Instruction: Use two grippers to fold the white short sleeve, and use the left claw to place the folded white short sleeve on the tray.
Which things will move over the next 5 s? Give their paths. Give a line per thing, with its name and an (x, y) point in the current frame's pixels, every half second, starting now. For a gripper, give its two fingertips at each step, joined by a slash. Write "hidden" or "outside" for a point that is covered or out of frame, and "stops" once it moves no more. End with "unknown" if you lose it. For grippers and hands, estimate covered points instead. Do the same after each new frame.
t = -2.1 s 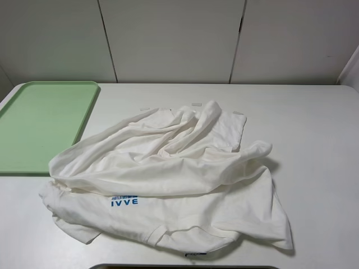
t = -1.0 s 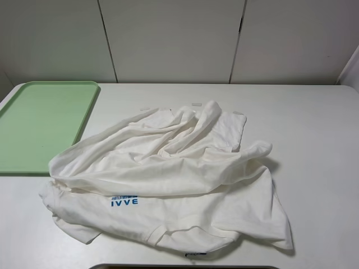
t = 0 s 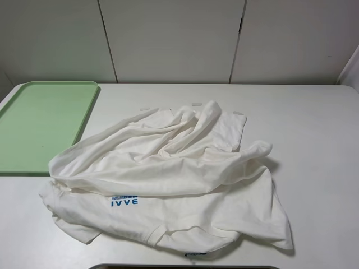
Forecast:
left gripper: outside outside outside outside (61, 168)/(35, 130) (79, 157)/(60, 115) (84, 154)/(66, 112) (89, 151)/(71, 110) (89, 150)/(72, 109) stops
right gripper: outside outside outside (327, 132)/(343, 99) (286, 138)/(315, 99) (274, 137)/(296, 98) (264, 145)/(277, 107) (256, 152)/(262, 115) (253, 155)/(257, 121) (251, 157)/(253, 128) (255, 154)/(254, 136)

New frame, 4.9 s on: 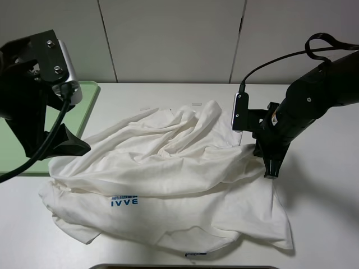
white short-sleeve shirt: (172, 181) (172, 181) (172, 181) (172, 181) (172, 181) (172, 181) (172, 181) (175, 178) (183, 108) (169, 33) (179, 75)
left gripper: (89, 149)/(72, 109) (92, 157)/(79, 119) (87, 182)/(83, 146) (83, 192)/(85, 157) (82, 194)/(85, 160) (83, 196)/(87, 162) (85, 190)/(87, 173) (85, 154)/(86, 149) (68, 61)/(71, 57) outside outside
right gripper: (255, 154)/(254, 136) (254, 153)/(253, 138) (251, 149)/(251, 141) (250, 148)/(251, 142) (250, 149)/(251, 143) (250, 149)/(251, 143) (250, 149)/(251, 143) (255, 135)/(256, 130) (292, 66)/(293, 61) outside outside

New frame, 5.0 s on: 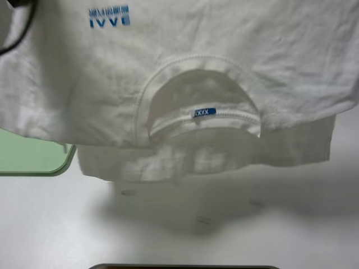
white short-sleeve shirt: (179, 73) (178, 94) (177, 116) (176, 133) (174, 142) (172, 144) (168, 145) stops
left gripper: outside outside outside (78, 112)/(80, 108) (69, 140)/(71, 136) (72, 157)/(77, 142) (86, 159)/(92, 128) (93, 145)/(93, 118) outside outside outside
right gripper: outside outside outside (269, 109)/(269, 105) (272, 137)/(271, 133) (272, 150)/(269, 135) (270, 154)/(267, 121) (271, 126)/(273, 96) (273, 85)/(282, 64) (276, 45)/(292, 32) (275, 27)/(295, 18)

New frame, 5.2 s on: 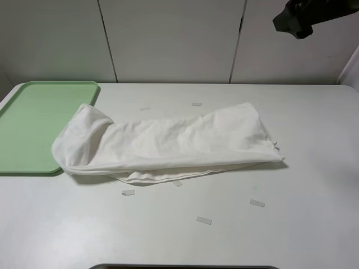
right gripper: (275, 25)/(294, 16) (272, 24)/(294, 15) (270, 20)/(295, 12) (260, 16)/(297, 8) (251, 29)/(297, 27) (235, 77)/(275, 76) (226, 104)/(260, 100) (235, 112)/(264, 110) (246, 122)/(272, 121) (246, 131)/(269, 130) (252, 135)/(263, 134)

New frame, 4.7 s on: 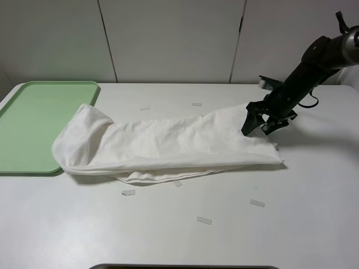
white short-sleeve shirt: (167, 145) (175, 144) (192, 138) (201, 135) (186, 139) (181, 139) stops
right gripper: (244, 133)/(264, 132) (258, 137)/(262, 134) (263, 118)/(267, 116) (258, 106)/(262, 105) (226, 115)/(230, 113) (195, 123)/(211, 115) (195, 123)/(221, 109) (241, 96)/(273, 81) (300, 44)/(337, 34) outside outside

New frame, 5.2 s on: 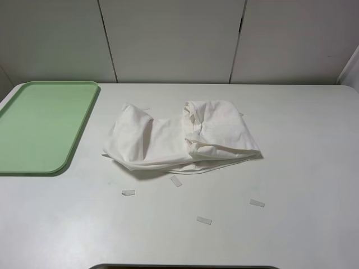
left gripper: outside outside outside outside outside outside outside (25, 139)/(8, 162) (77, 139)/(49, 157) (121, 138)/(88, 153) (142, 136)/(111, 152)

